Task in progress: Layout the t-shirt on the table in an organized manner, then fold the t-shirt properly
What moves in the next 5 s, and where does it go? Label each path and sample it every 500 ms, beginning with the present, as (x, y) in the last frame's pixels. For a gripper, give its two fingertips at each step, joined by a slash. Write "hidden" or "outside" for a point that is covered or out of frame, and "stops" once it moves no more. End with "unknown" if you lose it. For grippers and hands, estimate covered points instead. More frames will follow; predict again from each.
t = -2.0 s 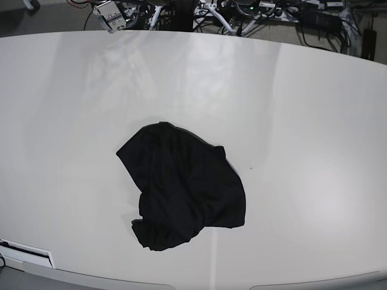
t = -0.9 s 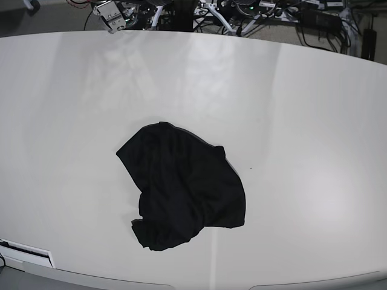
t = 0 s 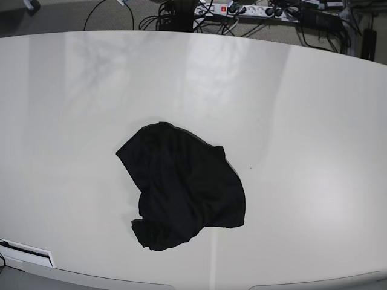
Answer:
robot's left gripper: outside outside (291, 51)/(291, 51) (297, 109)/(296, 109) (301, 110)/(301, 110) (276, 132)/(276, 132) (279, 147)/(279, 147) (277, 142)/(277, 142) (277, 143)/(277, 143) (267, 142)/(267, 142) (261, 141)/(261, 140)
robot's right gripper: outside outside (86, 28)/(85, 28) (100, 79)/(99, 80) (112, 115)/(110, 116) (114, 161)/(113, 162) (146, 195)/(132, 197) (166, 194)/(166, 194) (143, 237)/(143, 237) (159, 186)/(143, 193) (174, 191)/(160, 195)

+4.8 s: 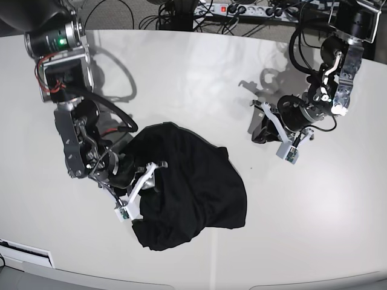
black t-shirt: (182, 185) (182, 185) (182, 185) (183, 185) (183, 185) (183, 185) (181, 185) (180, 185) (180, 185) (176, 188) (159, 187)
robot's left gripper: (263, 140)/(262, 140) (261, 140)/(261, 140) (263, 139)/(263, 139) (263, 132)/(262, 132) (262, 129)/(262, 129) (262, 129)/(262, 128) (262, 127)/(262, 127) (262, 127)/(261, 127) (261, 123)/(261, 123) (261, 120)/(260, 120) (261, 120)/(260, 120)
robot's right gripper: (169, 186)/(155, 191) (163, 184)/(148, 188) (151, 212)/(150, 212) (149, 173)/(133, 175) (145, 187)/(129, 187) (134, 178)/(133, 179) (117, 202)/(116, 203) (122, 180)/(109, 183) (142, 183)/(130, 182) (145, 190)/(143, 191) (106, 209)/(104, 209)

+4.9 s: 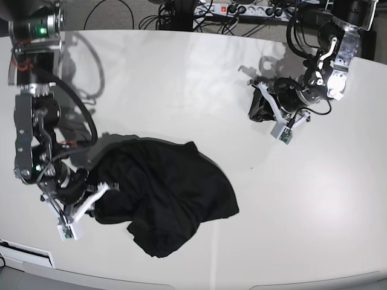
black t-shirt: (161, 189) (145, 173) (138, 168) (138, 167) (138, 167) (145, 167) (149, 166) (150, 164) (150, 162) (158, 160) (175, 151)
robot's right gripper: (110, 215)/(109, 215) (64, 156)/(63, 156) (93, 120)/(74, 125) (130, 145)/(107, 156) (142, 169)/(125, 174) (171, 184)/(170, 184) (105, 239)/(104, 239) (139, 195)/(120, 202) (171, 192)/(154, 198) (181, 177)/(179, 178) (228, 170)/(226, 172)

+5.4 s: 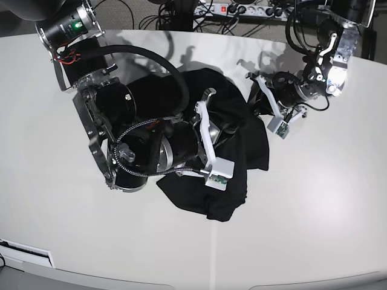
black t-shirt: (190, 136) (190, 136) (190, 137) (189, 140) (189, 140) (189, 140) (188, 142) (178, 151) (151, 159) (143, 160) (144, 162)
robot's left gripper: (257, 113)/(257, 113) (275, 127)/(259, 118) (270, 136)/(255, 126) (276, 146)/(260, 137) (275, 141)/(259, 132) (275, 141)/(259, 132) (275, 139)/(259, 130) (275, 138)/(260, 130) (275, 138)/(260, 130) (257, 131)/(242, 122) (224, 144)/(208, 135)
robot's right gripper: (237, 120)/(234, 129) (173, 182)/(159, 192) (173, 150)/(161, 157) (223, 158)/(211, 166) (227, 154)/(210, 160) (236, 149)/(235, 150) (237, 204)/(235, 205) (115, 233)/(114, 233) (45, 186)/(43, 186) (68, 196)/(50, 197) (76, 195)/(58, 196)

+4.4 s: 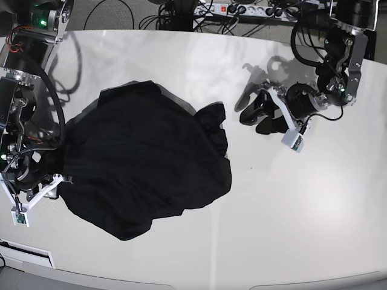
black t-shirt: (143, 159) (144, 161) (145, 163) (155, 166) (178, 174) (182, 174) stops
robot's left gripper: (264, 130)/(249, 121) (229, 139)/(213, 130) (227, 147)/(225, 146) (278, 179)/(276, 177) (313, 220)/(311, 219) (320, 205)/(301, 193) (292, 179)/(279, 168) (288, 158)/(275, 147) (286, 153)/(273, 143) stops
robot's right gripper: (63, 197)/(44, 197) (76, 195)/(58, 196) (90, 191)/(73, 194) (106, 185)/(90, 191) (110, 157)/(94, 164) (125, 140)/(110, 150) (143, 115)/(128, 127) (154, 135)/(135, 145) (176, 195)/(155, 205) (152, 172)/(133, 187) (139, 130)/(122, 143)

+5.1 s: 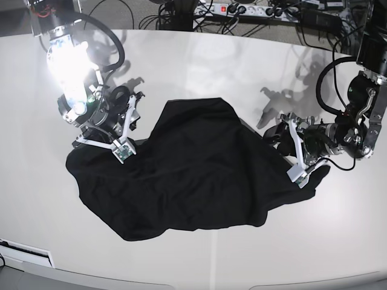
black t-shirt: (183, 174) (183, 174) (181, 174) (177, 174) (172, 175) (166, 171) (164, 170) (163, 169) (167, 162) (175, 152) (183, 142)
robot's left gripper: (285, 152)/(273, 142) (285, 153)/(272, 143) (285, 153)/(272, 143) (285, 153)/(272, 142) (287, 149)/(274, 138) (286, 148)/(274, 137) (286, 146)/(273, 135) (283, 146)/(271, 136) (283, 146)/(271, 136) (283, 146)/(271, 135) (283, 140)/(272, 129)
robot's right gripper: (134, 131)/(117, 142) (123, 143)/(116, 147) (103, 166)/(102, 167) (73, 183)/(71, 184) (63, 162)/(61, 163) (59, 134)/(40, 144) (135, 97)/(123, 110) (164, 88)/(147, 103) (159, 99)/(142, 111) (189, 87)/(187, 89) (232, 121)/(230, 123)

